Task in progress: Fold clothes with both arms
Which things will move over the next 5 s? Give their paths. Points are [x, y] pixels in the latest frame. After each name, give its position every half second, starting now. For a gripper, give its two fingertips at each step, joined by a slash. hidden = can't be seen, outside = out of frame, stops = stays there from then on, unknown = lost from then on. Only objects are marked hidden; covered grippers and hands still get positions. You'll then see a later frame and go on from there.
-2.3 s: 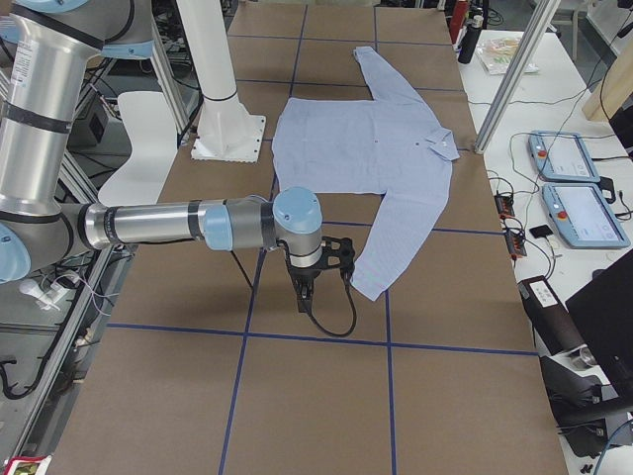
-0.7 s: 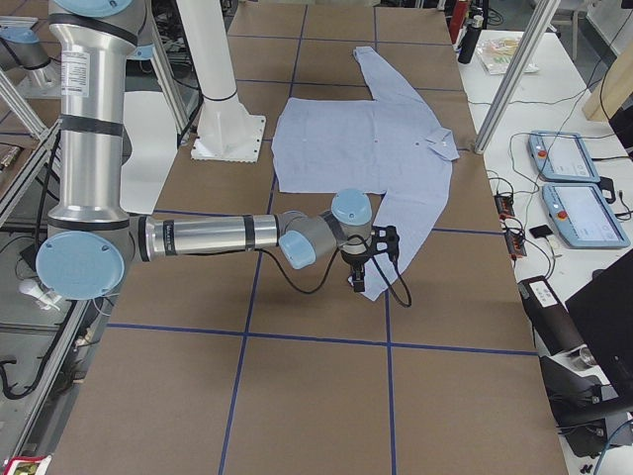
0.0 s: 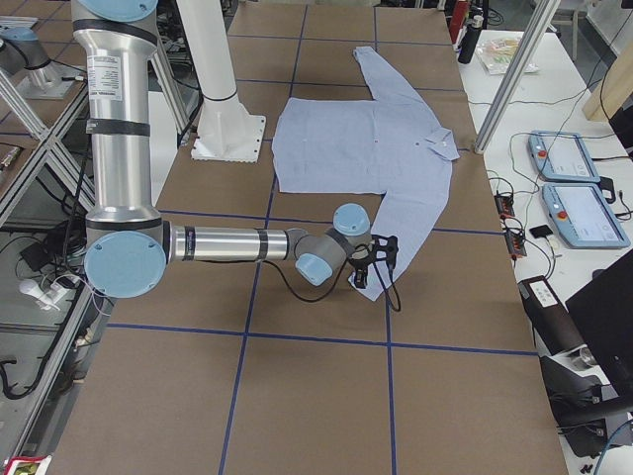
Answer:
light blue shirt: [373, 160] [373, 160] [373, 160] [373, 160] [372, 158] [372, 154] [371, 150] [368, 146] stops
robot's right gripper: [366, 262]/[364, 284] [360, 266]/[357, 285] [357, 269]/[354, 287] [357, 274]/[355, 285] [358, 273]/[358, 274] [374, 245]/[374, 245] [395, 185]/[395, 186] [399, 133]/[399, 134] [395, 113]/[395, 114] [386, 111]/[386, 112] [386, 104]/[385, 109]

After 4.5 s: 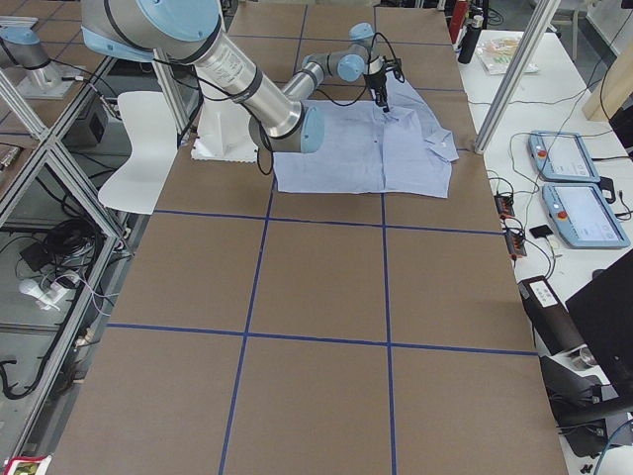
robot's left gripper: outside outside outside outside outside [369, 0]/[364, 8] [366, 11]/[363, 19] [362, 25]/[361, 33] [358, 42]/[356, 49] [356, 50]/[355, 57] [356, 53]/[356, 57]
robot's right gripper: [386, 111]/[386, 112] [386, 103]/[385, 108] [389, 90]/[386, 103] [398, 93]/[397, 106] [404, 115]/[407, 131] [396, 155]/[403, 174] [372, 200]/[382, 223] [364, 215]/[374, 240] stops

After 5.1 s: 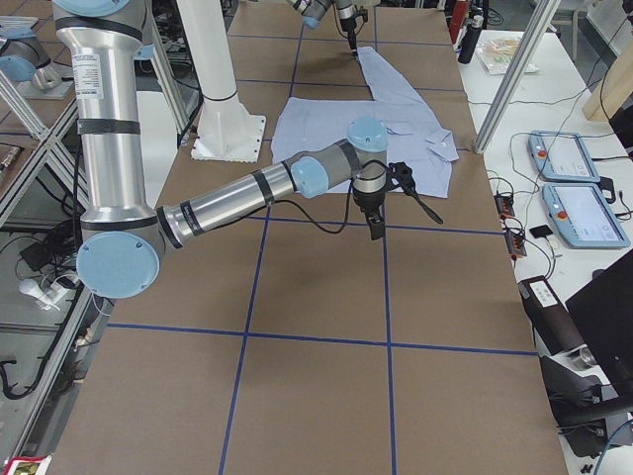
robot's left gripper: [356, 53]/[355, 57] [356, 55]/[356, 56] [359, 53]/[359, 53] [368, 49]/[368, 49] [381, 62]/[381, 63] [379, 96]/[379, 96] [381, 119]/[382, 119] [373, 136]/[373, 136] [357, 142]/[361, 149] [342, 115]/[342, 126] [329, 86]/[326, 95]
robot's right gripper: [365, 212]/[375, 238] [365, 211]/[376, 236] [365, 210]/[376, 235] [365, 210]/[376, 235] [365, 210]/[375, 236] [365, 209]/[375, 235] [366, 208]/[376, 234] [367, 208]/[377, 233] [368, 208]/[378, 234] [361, 184]/[365, 210] [331, 157]/[329, 180]

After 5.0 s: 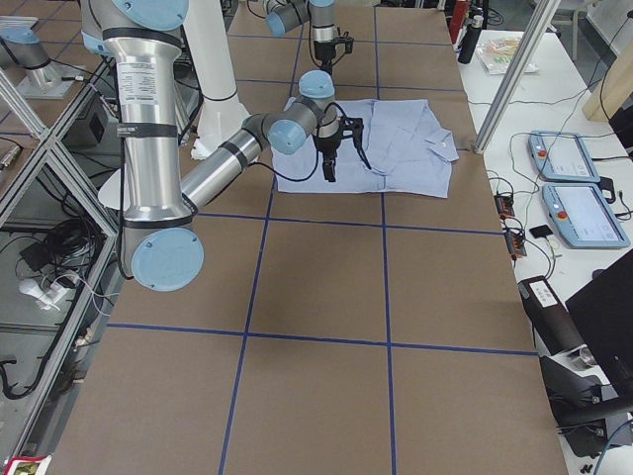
robot's left gripper: [329, 88]/[327, 96] [313, 78]/[311, 86] [295, 86]/[293, 95] [295, 87]/[293, 98] [296, 96]/[295, 105] stops
robot's right gripper: [334, 158]/[332, 181] [296, 154]/[290, 175] [274, 163]/[268, 183] stops

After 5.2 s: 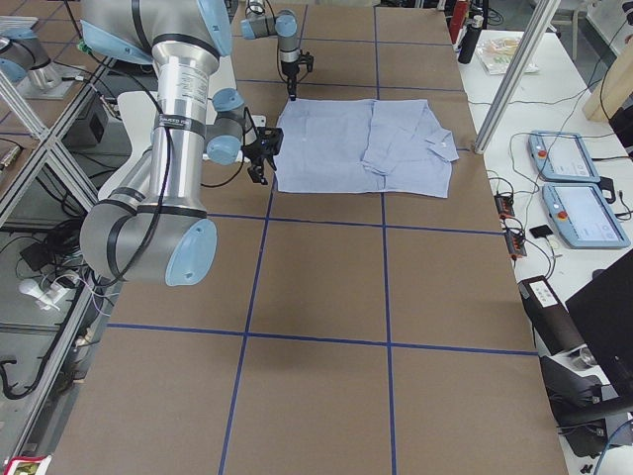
robot's right gripper: [271, 163]/[266, 184] [271, 163]/[266, 184] [271, 163]/[266, 184] [271, 165]/[265, 186] [273, 170]/[267, 190] [279, 176]/[276, 187] [283, 183]/[281, 190] [284, 186]/[282, 193] stops

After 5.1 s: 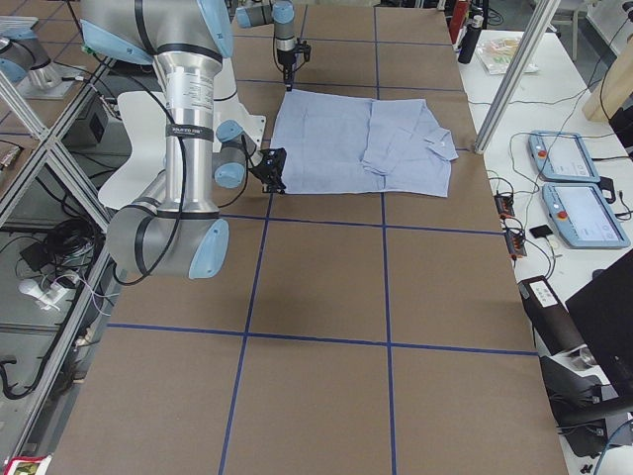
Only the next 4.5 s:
light blue shirt: [359, 145] [359, 145] [358, 144] [348, 140] [342, 138] [349, 142] [358, 144] [364, 146] stops
robot's left gripper: [290, 92]/[290, 92] [290, 92]/[290, 92] [289, 91]/[289, 91] [279, 79]/[279, 79] [268, 57]/[268, 57] [303, 64]/[303, 64] [351, 64]/[351, 64] [377, 76]/[377, 77] [382, 88]/[382, 88] [379, 93]/[379, 93]
robot's right gripper: [284, 189]/[283, 193] [284, 188]/[283, 190] [286, 184]/[285, 185] [274, 159]/[274, 159] [264, 130]/[264, 130] [305, 125]/[305, 126] [356, 133]/[355, 133] [389, 159]/[389, 160] [395, 172]/[395, 172] [395, 174]/[395, 174]

